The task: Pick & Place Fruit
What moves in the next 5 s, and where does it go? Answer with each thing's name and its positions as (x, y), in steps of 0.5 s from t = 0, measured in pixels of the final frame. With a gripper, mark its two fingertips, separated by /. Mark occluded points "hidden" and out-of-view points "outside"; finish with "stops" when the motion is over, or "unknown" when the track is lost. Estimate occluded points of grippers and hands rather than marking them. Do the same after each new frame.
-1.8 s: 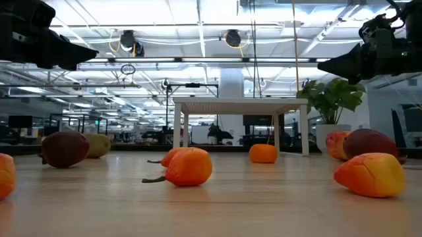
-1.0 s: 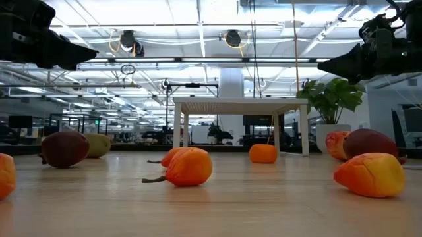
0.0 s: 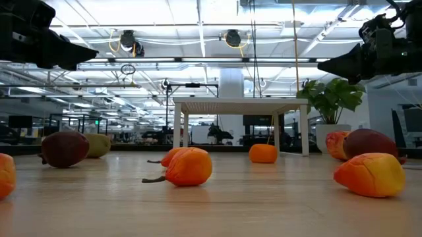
robot's right gripper: (318, 67)/(318, 67) (318, 67)/(318, 67) (318, 67)/(318, 67) (318, 67)/(318, 67) (319, 44)/(319, 44) (306, 32)/(306, 32) (315, 49)/(315, 49) (358, 77)/(358, 77) (360, 87)/(360, 87) (352, 87)/(359, 92) (336, 83)/(346, 92)

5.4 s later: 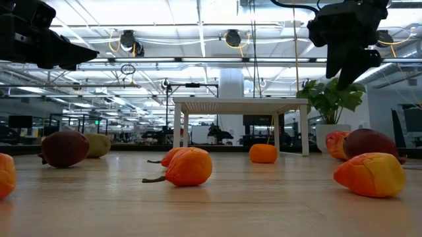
red-orange mango: (344, 145) (344, 145) (344, 145) (344, 145) (343, 145) (343, 145) (341, 145) (338, 145) stops
robot's left gripper: (97, 55)/(96, 54) (97, 55)/(96, 54) (97, 55)/(96, 54) (97, 55)/(96, 54) (97, 55)/(96, 54) (97, 55)/(96, 54) (97, 55)/(96, 54) (98, 41)/(97, 39) (96, 20)/(95, 18) (105, 18)/(104, 17) (102, 8)/(101, 6)
robot's right gripper: (329, 80)/(341, 91) (335, 95)/(361, 107) (333, 105)/(361, 117) (338, 122)/(372, 132) (329, 140)/(363, 152) (339, 151)/(366, 160) (342, 152)/(359, 159) (331, 147)/(354, 157) (331, 147)/(354, 157) (329, 145)/(350, 155) (332, 145)/(354, 157)

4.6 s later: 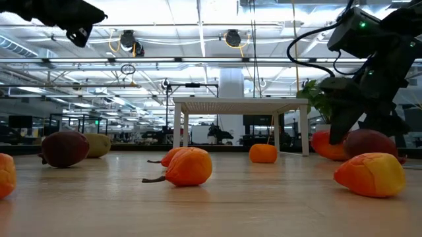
robot's left gripper: (105, 16)/(104, 15) (100, 8)/(99, 6) (81, 6)/(79, 4) (42, 8)/(39, 5) outside outside outside outside outside outside outside
robot's right gripper: (332, 145)/(352, 157) (330, 144)/(355, 158) (329, 131)/(355, 150) (328, 100)/(350, 126) (302, 30)/(306, 70) outside/(289, 33) outside/(289, 28) outside/(289, 17) (292, 4)/(291, 5) stops

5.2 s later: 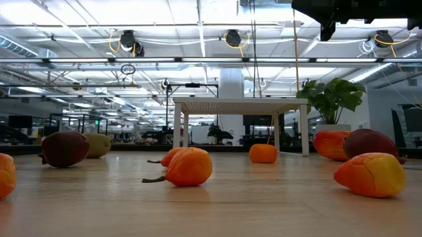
blue bowl with grey rim: hidden hidden hidden (17, 3) (98, 1) (179, 10) (197, 27) (206, 51) (206, 57) (206, 63) (206, 69)
robot's left gripper: outside outside outside outside outside (160, 28)/(160, 28) (175, 37)/(175, 37) (185, 56)/(185, 56) (183, 67)/(183, 67) (187, 73)/(187, 73) (184, 75)/(184, 75)
robot's right gripper: (292, 4)/(292, 4) (292, 4)/(292, 4) (292, 4)/(292, 4) (292, 6)/(292, 6) (292, 19)/(292, 19) (297, 32)/(297, 33) (304, 33)/(304, 33) (312, 39)/(312, 39) (318, 42)/(318, 42) stops

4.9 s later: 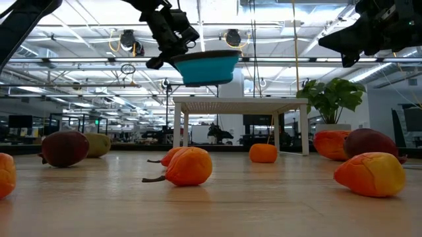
blue bowl with grey rim: (206, 68) (207, 73) (208, 76) (208, 80) stops
robot's left gripper: (185, 75)/(185, 75) (185, 82)/(185, 82) (185, 83)/(185, 83) (186, 84)/(186, 84) (184, 85)/(186, 84) (189, 85)/(194, 81) (181, 89)/(192, 83) (178, 79)/(189, 72) (172, 56)/(181, 49) (163, 52)/(170, 43) (159, 33)/(166, 24)
robot's right gripper: (319, 44)/(319, 44) (319, 44)/(319, 44) (319, 44)/(319, 44) (319, 44)/(319, 44) (319, 44)/(319, 44) (319, 44)/(319, 44) (319, 44)/(319, 44) (319, 48)/(319, 48) (320, 49)/(320, 49) (320, 48)/(320, 49) (319, 53)/(319, 53)

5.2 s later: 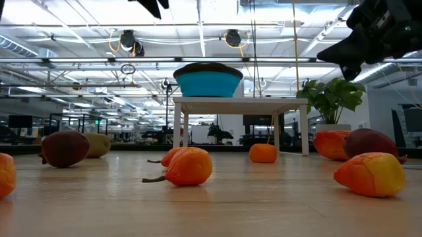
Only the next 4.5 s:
robot's left gripper: (160, 18)/(167, 8) (159, 10)/(167, 1) (156, 24)/(163, 10) (137, 36)/(137, 20) (113, 51)/(109, 35) (103, 78)/(97, 66) (105, 81)/(100, 69) (107, 80)/(101, 71) (106, 77)/(102, 74) (104, 76)/(104, 76)
robot's right gripper: (318, 59)/(318, 59) (317, 54)/(317, 54) (317, 56)/(317, 56) (314, 70)/(314, 70) (305, 53)/(305, 53) (305, 52)/(305, 52) (328, 75)/(328, 75) (326, 78)/(326, 78) (324, 77)/(326, 79) (329, 85)/(337, 92)

